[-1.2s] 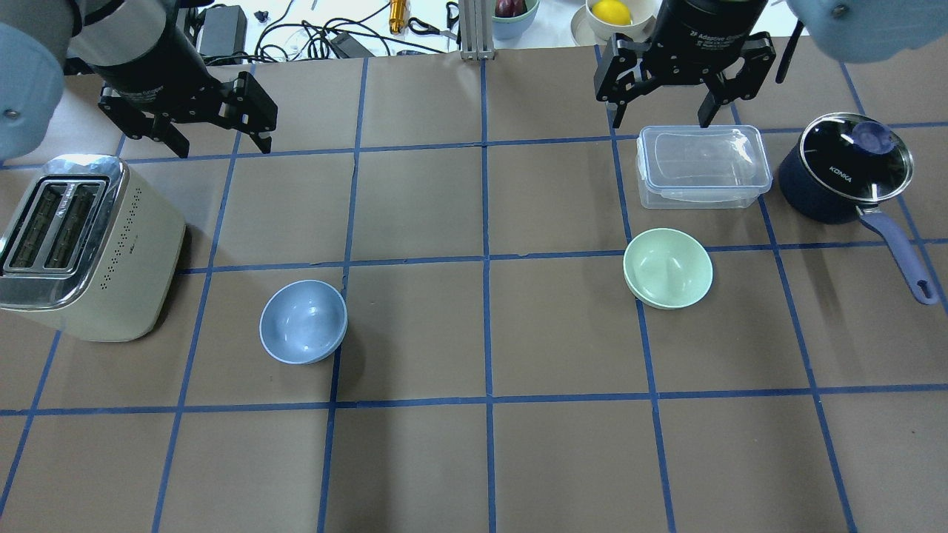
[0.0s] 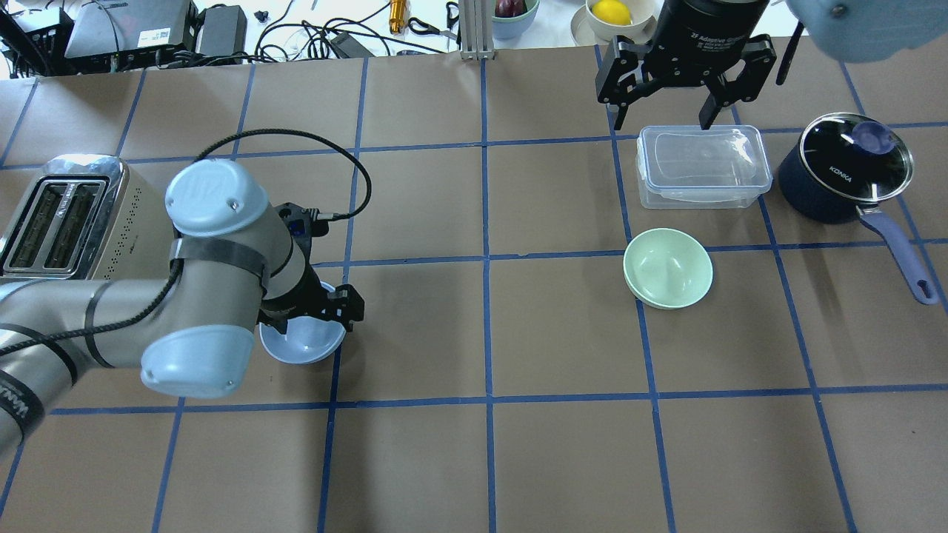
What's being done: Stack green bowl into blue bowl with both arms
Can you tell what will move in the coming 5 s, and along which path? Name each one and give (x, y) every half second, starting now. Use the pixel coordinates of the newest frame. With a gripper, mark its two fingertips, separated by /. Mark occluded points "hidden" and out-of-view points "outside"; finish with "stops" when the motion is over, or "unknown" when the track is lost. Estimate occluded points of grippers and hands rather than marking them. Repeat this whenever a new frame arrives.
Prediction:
blue bowl: (304, 321) (301, 332) (299, 343) (313, 310) (383, 267) (430, 246) (450, 236) (465, 230) (477, 237) stops
robot's left gripper: (286, 323)/(346, 321) (305, 350)/(357, 349) (329, 350)/(352, 350) (352, 306)/(355, 306) (418, 256)/(421, 255) (473, 226)/(475, 226) (485, 225)/(487, 225) (500, 214)/(503, 214) (501, 228)/(515, 224) (420, 177)/(473, 171) (291, 133)/(356, 144)
robot's right gripper: (619, 124)/(699, 124) (619, 123)/(699, 124) (620, 124)/(700, 124) (620, 123)/(700, 124) (620, 124)/(700, 124) (623, 127)/(703, 127) (652, 125)/(730, 123) (695, 179)/(767, 178) (690, 237)/(751, 234) (687, 277)/(742, 277) (695, 285)/(715, 285)

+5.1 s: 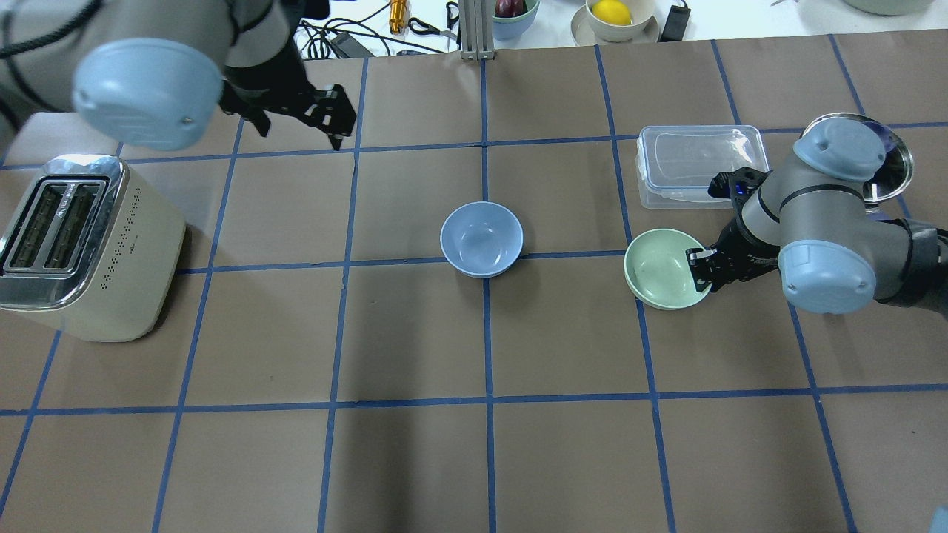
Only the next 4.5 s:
green bowl: (668, 268) (631, 235) (544, 215) (498, 225) (482, 233) stops
robot's left gripper: (266, 132)/(332, 144) (158, 144)/(234, 149) (173, 146)/(250, 139) (185, 148)/(262, 138) (187, 148)/(264, 138) (189, 150)/(266, 140) (190, 148)/(267, 138) (193, 146)/(269, 136) (196, 137)/(271, 127) (208, 135)/(282, 122)
robot's right gripper: (698, 284)/(712, 284) (684, 249)/(686, 249) (581, 225)/(583, 226) (526, 242)/(529, 242) (514, 235)/(531, 240) (519, 184)/(572, 197) (589, 140)/(662, 142) (677, 165)/(753, 159) (688, 161)/(772, 161) (686, 145)/(770, 150)

